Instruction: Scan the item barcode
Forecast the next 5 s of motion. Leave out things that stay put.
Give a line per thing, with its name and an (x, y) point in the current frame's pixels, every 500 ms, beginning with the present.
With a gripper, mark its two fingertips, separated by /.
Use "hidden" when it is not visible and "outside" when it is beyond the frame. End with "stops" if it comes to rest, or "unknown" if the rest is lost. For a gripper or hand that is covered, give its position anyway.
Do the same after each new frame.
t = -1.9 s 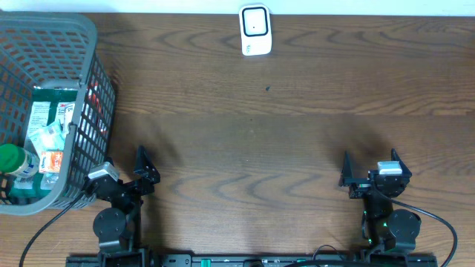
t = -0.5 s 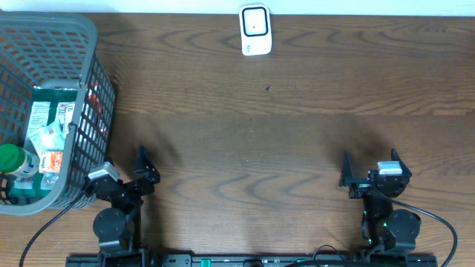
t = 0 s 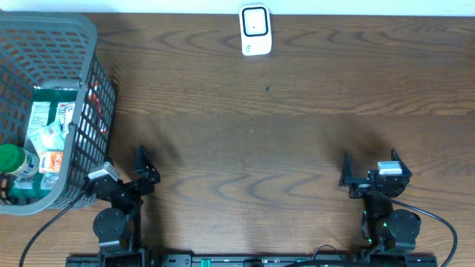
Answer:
robot's left gripper: (112, 158)/(142, 147) (112, 158)/(142, 147) (112, 158)/(142, 147) (115, 158)/(145, 148) (117, 155)/(150, 148) (114, 141)/(149, 130) (130, 126)/(139, 122) (132, 128)/(134, 127) (120, 133)/(145, 124) (117, 130)/(147, 121) (109, 120)/(140, 109)
robot's right gripper: (347, 153)/(389, 151) (347, 153)/(389, 151) (347, 153)/(389, 151) (347, 153)/(389, 151) (347, 153)/(389, 151) (347, 153)/(389, 151) (347, 153)/(389, 151) (340, 153)/(379, 150) (357, 148)/(404, 141) (377, 119)/(428, 116) (354, 97)/(395, 103)

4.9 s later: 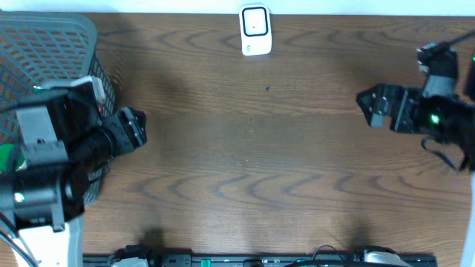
small orange tissue pack: hidden hidden (51, 162) (51, 162) (51, 162) hidden hidden (74, 152) (82, 150) (83, 151) hidden
robot's left gripper: (114, 126)/(143, 116) (59, 78)/(93, 60) outside (14, 161)/(24, 137) (42, 177)/(51, 155) (54, 174)/(63, 153) (55, 165)/(64, 145) (50, 149)/(61, 128) (72, 162)/(84, 142) (75, 166)/(88, 147) (83, 152)/(86, 148)
robot's right gripper: (360, 96)/(403, 101) (340, 97)/(378, 106) stops

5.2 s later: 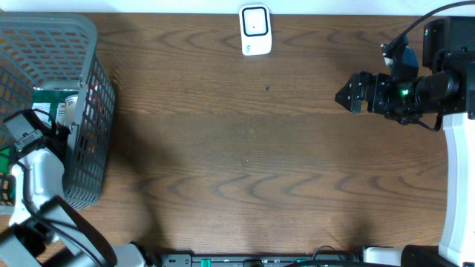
small orange tissue pack: hidden (49, 112) (49, 85) (163, 83) hidden (270, 116) (276, 124) (249, 126) (246, 127) (250, 127) hidden
robot's left gripper: (82, 149)/(83, 147) (47, 128)/(48, 126) (25, 89)/(27, 87) (170, 93)/(173, 93) (240, 115)/(242, 115) (265, 121)/(267, 123) (277, 124)/(278, 126) (249, 125)/(250, 127) (245, 123)/(248, 129) (245, 125)/(252, 137) (238, 110)/(252, 123)

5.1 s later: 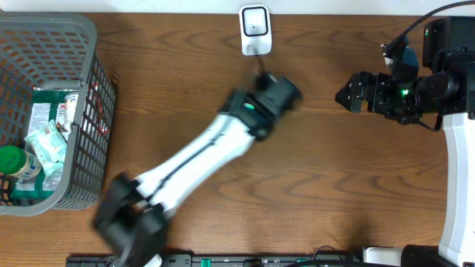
robot's left gripper: (227, 98)/(245, 109) (111, 66)/(140, 58) outside/(15, 84) outside/(0, 122) outside/(6, 138) outside/(3, 140) (2, 170)/(14, 144) (12, 177)/(24, 151) (12, 170)/(21, 149) (4, 171)/(16, 144) (4, 174)/(17, 147)

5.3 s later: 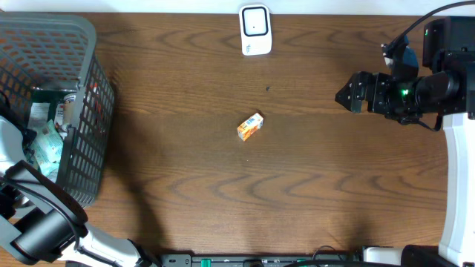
jar with green lid: (19, 159) (19, 157) hidden (22, 61) (125, 85) (184, 130) (199, 154) (202, 161) stops
robot's left gripper: (6, 173)/(19, 148) (7, 169)/(19, 147) outside outside/(11, 66) (110, 80)/(133, 65) (170, 129)/(197, 123) (186, 151)/(210, 150) (190, 155)/(212, 155) (188, 153)/(217, 154) (188, 150)/(217, 150) (185, 130)/(215, 127)

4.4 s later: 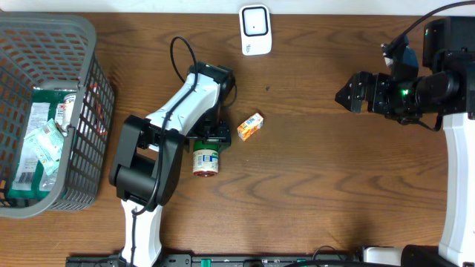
white round tub with blue label: (72, 112) (72, 112) (72, 112) (72, 112) (72, 112) (72, 112) (71, 111) (69, 109) (58, 101) (24, 86) (102, 97)
robot's left gripper: (189, 151)/(217, 152) (185, 136)/(215, 135) (144, 74)/(178, 62) (4, 54)/(33, 22) (25, 82)/(54, 60) (49, 102)/(80, 85) (64, 115)/(94, 102) (70, 116)/(95, 105) (43, 92)/(71, 79) outside/(24, 54) (56, 80)/(91, 67)

